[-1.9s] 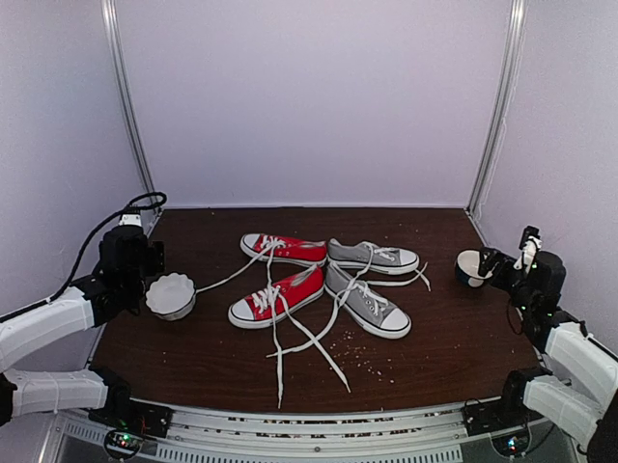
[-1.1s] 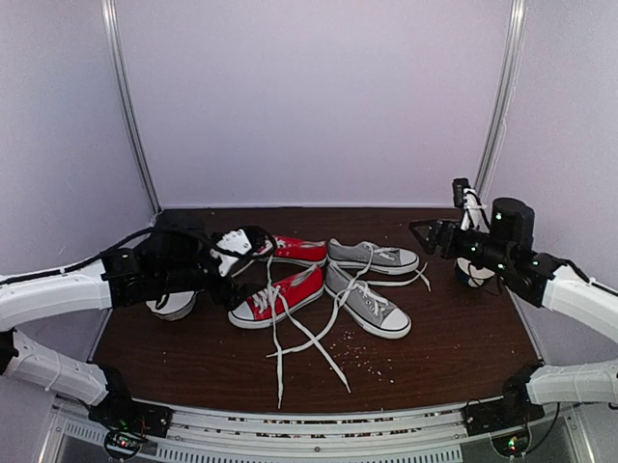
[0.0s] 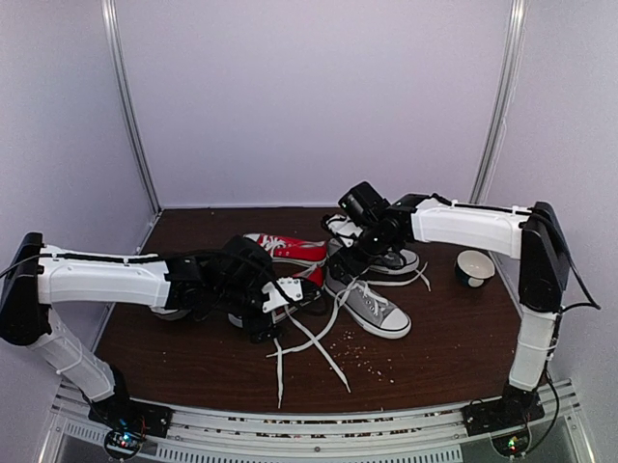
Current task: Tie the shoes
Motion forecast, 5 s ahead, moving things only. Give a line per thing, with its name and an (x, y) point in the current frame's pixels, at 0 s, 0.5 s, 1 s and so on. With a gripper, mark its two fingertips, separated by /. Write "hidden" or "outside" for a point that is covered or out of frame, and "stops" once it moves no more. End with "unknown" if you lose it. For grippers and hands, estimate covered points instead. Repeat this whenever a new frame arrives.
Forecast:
grey sneaker with white laces: (367, 302) (367, 302) (372, 273) (431, 254) (426, 271) (403, 299) (391, 314) stops
robot's left gripper: (282, 293)/(288, 331) (277, 281)/(286, 320) (276, 279)/(286, 318) (288, 289)/(293, 327) (330, 311)/(327, 356) (320, 320)/(319, 363) (322, 333)/(319, 371) (368, 328)/(364, 366) (369, 369)/(346, 395) (399, 381)/(371, 399) (391, 374)/(376, 382)
robot's right gripper: (333, 277)/(359, 255) (337, 278)/(344, 273) (365, 245)/(365, 245) (436, 181)/(436, 181) (411, 230)/(411, 230) (405, 263)/(405, 263) (391, 271)/(391, 271) (380, 277)/(388, 278) (405, 268)/(426, 270) (416, 321)/(437, 320) (412, 333)/(432, 332)

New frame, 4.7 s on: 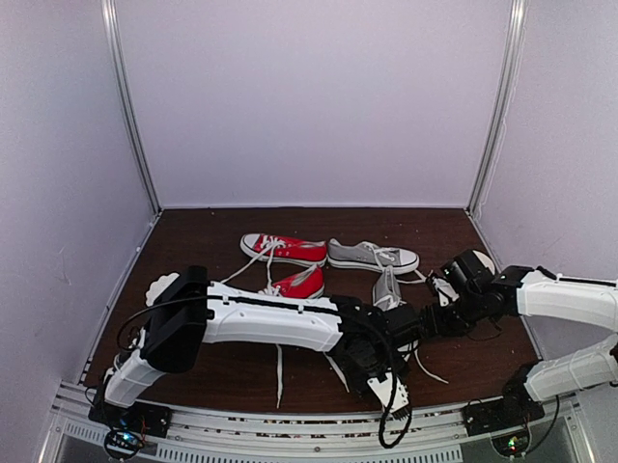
robot's left gripper: (398, 378)/(372, 392) (380, 379)/(380, 379) (348, 371)/(348, 371) (343, 341)/(343, 341) (302, 288)/(304, 292) (290, 285)/(292, 289) (287, 283)/(290, 288) (286, 286)/(289, 291) (283, 284)/(286, 289) (282, 281)/(284, 286) (303, 292)/(305, 298)
robot's right gripper: (414, 332)/(434, 330) (413, 336)/(433, 334) (415, 347)/(436, 343) (395, 316)/(413, 311) (362, 310)/(378, 305) (355, 316)/(369, 313) (360, 313)/(373, 309) (362, 318)/(377, 314) (355, 317)/(369, 313) (362, 311)/(362, 311) (356, 291)/(356, 291)

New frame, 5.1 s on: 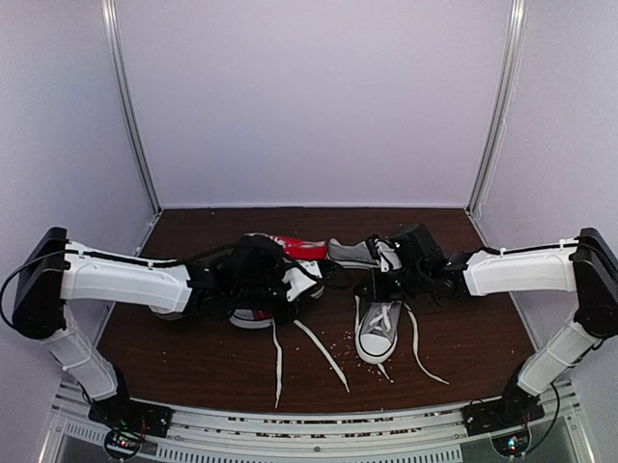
grey sneaker with white laces: (380, 316) (378, 316) (376, 315) (375, 314) (373, 313) (369, 313) (367, 313) stops
robot's left gripper: (314, 293)/(317, 302) (354, 289)/(362, 312) (366, 289)/(374, 300) (364, 292)/(364, 292) (347, 295)/(347, 295) (327, 293)/(327, 293) (325, 296)/(325, 296) (333, 298)/(333, 299) (332, 294)/(332, 295) (328, 289)/(328, 289) (316, 284)/(323, 302)
robot's right gripper: (355, 291)/(355, 291) (359, 275)/(359, 275) (360, 273)/(360, 273) (368, 270)/(374, 274) (412, 310)/(426, 311) (397, 326)/(411, 324) (397, 327)/(411, 323) (335, 329)/(348, 320) (340, 335)/(350, 327) (346, 332)/(346, 332) (355, 315)/(355, 315)

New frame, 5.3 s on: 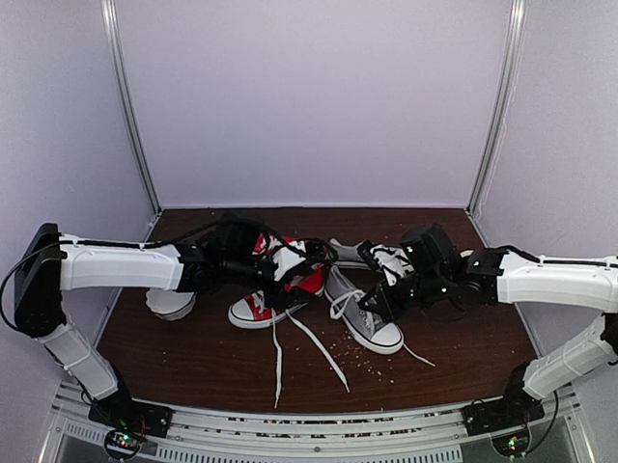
grey sneaker with white laces: (364, 312) (364, 312) (364, 312) (364, 312) (367, 316) (373, 326) stops
robot's left gripper: (314, 275)/(318, 299) (347, 284)/(351, 307) (334, 287)/(334, 287) (307, 285)/(307, 285) (307, 285)/(307, 285) (311, 288)/(311, 288) (314, 283)/(314, 283) (316, 281)/(316, 281) (321, 276)/(321, 276) stops
robot's right gripper: (361, 305)/(361, 305) (362, 298)/(362, 298) (364, 289)/(374, 285) (331, 276)/(357, 268) (335, 277)/(343, 274) (358, 285)/(359, 285) (351, 281)/(371, 283) (402, 314)/(428, 302) (420, 363)/(443, 349) (416, 367)/(437, 355) (413, 365)/(435, 351)

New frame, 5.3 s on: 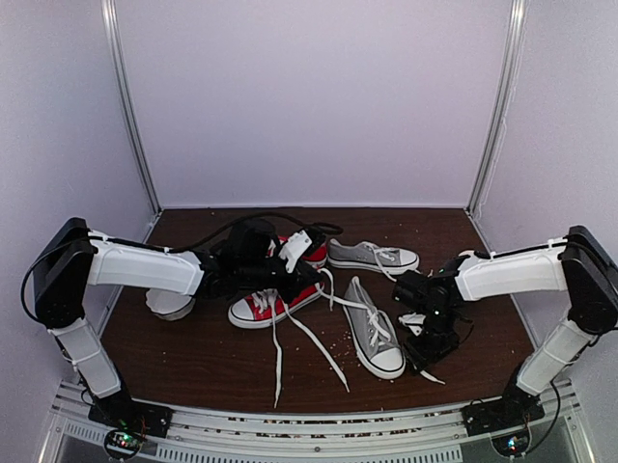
grey sneaker with white laces: (374, 330) (374, 330) (371, 331) (366, 334) stops
robot's left gripper: (321, 277)/(321, 277) (320, 279)/(320, 279) (333, 285)/(333, 285) (345, 311)/(345, 311) (332, 282)/(332, 282) (347, 304)/(347, 304) (346, 299)/(346, 299) (344, 282)/(344, 282) (343, 285)/(343, 285) (348, 279)/(354, 290) (349, 291)/(354, 300)
robot's right gripper: (414, 373)/(434, 361) (427, 361)/(427, 361) (411, 318)/(411, 318) (376, 335)/(376, 335) (393, 299)/(393, 299) (352, 279)/(352, 279) (332, 276)/(344, 276) (359, 283)/(369, 276) (347, 286)/(350, 285) (365, 269)/(365, 269) (374, 271)/(374, 271)

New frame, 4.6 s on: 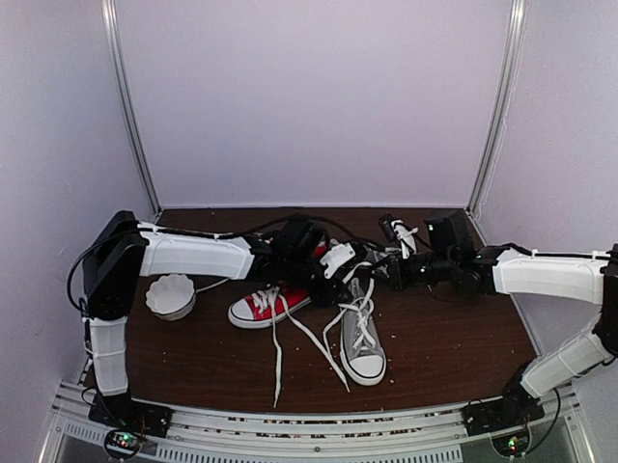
robot's left gripper: (345, 288)/(351, 299) (347, 294)/(352, 303) (345, 298)/(351, 307) (346, 304)/(349, 309) (346, 295)/(346, 295) (348, 295)/(348, 295) (351, 296)/(351, 296) (354, 292)/(354, 292) stops
robot's right gripper: (368, 271)/(368, 271) (374, 266)/(374, 266) (374, 263)/(374, 263) (373, 266)/(373, 266) (373, 248)/(373, 248) (364, 254)/(364, 254) (364, 275)/(364, 275) (359, 293)/(359, 293) (361, 296)/(370, 297) (380, 293)/(387, 288) (356, 312)/(362, 301)

